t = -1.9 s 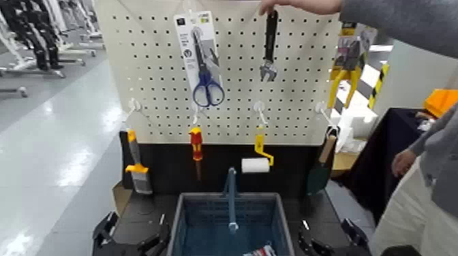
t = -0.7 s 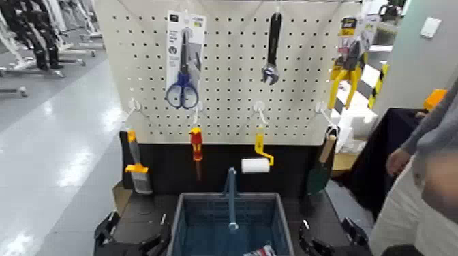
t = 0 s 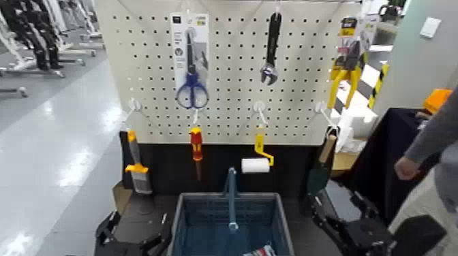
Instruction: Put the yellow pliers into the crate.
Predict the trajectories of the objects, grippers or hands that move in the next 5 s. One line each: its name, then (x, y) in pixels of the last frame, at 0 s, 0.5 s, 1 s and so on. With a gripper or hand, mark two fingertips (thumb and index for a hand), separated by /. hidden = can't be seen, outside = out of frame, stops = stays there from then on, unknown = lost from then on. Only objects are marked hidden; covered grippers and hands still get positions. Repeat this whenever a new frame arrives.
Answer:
yellow pliers in packaging: (350, 61) (350, 61) (350, 61) (350, 61) (350, 61) (350, 61) (350, 61) (350, 60) (346, 57) (347, 53) (351, 48)
human hand on the left: (396, 169)/(400, 177) (409, 189)/(413, 197) (435, 201)/(439, 210) outside (437, 212)/(442, 224) (437, 212)/(442, 225) (437, 213)/(442, 225) (437, 214)/(442, 226) (435, 215)/(441, 227) stops
robot's left gripper: (119, 216)/(167, 219) (121, 213)/(169, 217) (124, 209)/(172, 213) (127, 204)/(174, 209) (128, 203)/(175, 208) (130, 201)/(177, 206) (133, 199)/(180, 204) stops
robot's right gripper: (314, 204)/(354, 197) (327, 175)/(364, 164) (344, 146)/(381, 132) (351, 122)/(385, 104) (355, 102)/(385, 81) (359, 85)/(386, 63) (357, 76)/(380, 54) (345, 76)/(364, 54) (341, 65)/(350, 55) (347, 55)/(349, 53) (349, 54)/(350, 52)

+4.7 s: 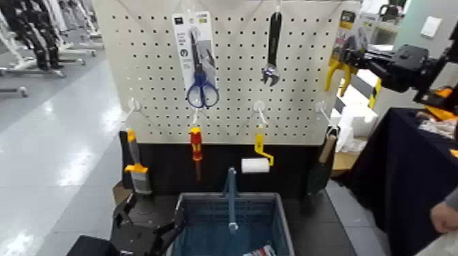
yellow pliers in packaging: (349, 51) (352, 47) (355, 43) (361, 39) (372, 37) (376, 54) (356, 103) (319, 145) (292, 169) (272, 187) (262, 202)
blue scissors in packaging: (197, 60) (193, 60) (190, 61) (188, 61) (187, 60) (195, 61) (191, 61) (191, 61) (189, 61) (190, 61) (192, 61)
robot's left gripper: (135, 199)/(181, 205) (136, 199)/(182, 206) (136, 200)/(181, 206) (136, 200)/(181, 207) (140, 199)/(185, 205) (142, 196)/(187, 202) stops
robot's right gripper: (348, 54)/(349, 53) (349, 53)/(351, 51) (353, 47)/(354, 45) (360, 38)/(362, 36) (375, 34)/(377, 32) (378, 56)/(380, 54) (354, 108)/(356, 106) (318, 147)/(319, 146) (287, 173)/(288, 172) (272, 188)/(273, 186) (262, 204)/(263, 202)

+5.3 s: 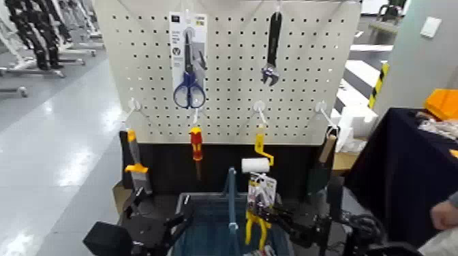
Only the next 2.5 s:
yellow pliers in packaging: (260, 210) (262, 226) (268, 231) (272, 238) (272, 245) (272, 245)
robot's left gripper: (144, 193)/(189, 200) (144, 193)/(189, 200) (143, 193)/(188, 200) (143, 194)/(188, 201) (137, 197)/(182, 202) (120, 210)/(169, 210)
robot's right gripper: (260, 209)/(261, 207) (259, 217)/(263, 212) (261, 223)/(275, 203) (267, 213)/(286, 187) (288, 198)/(323, 176) (304, 223)/(352, 214)

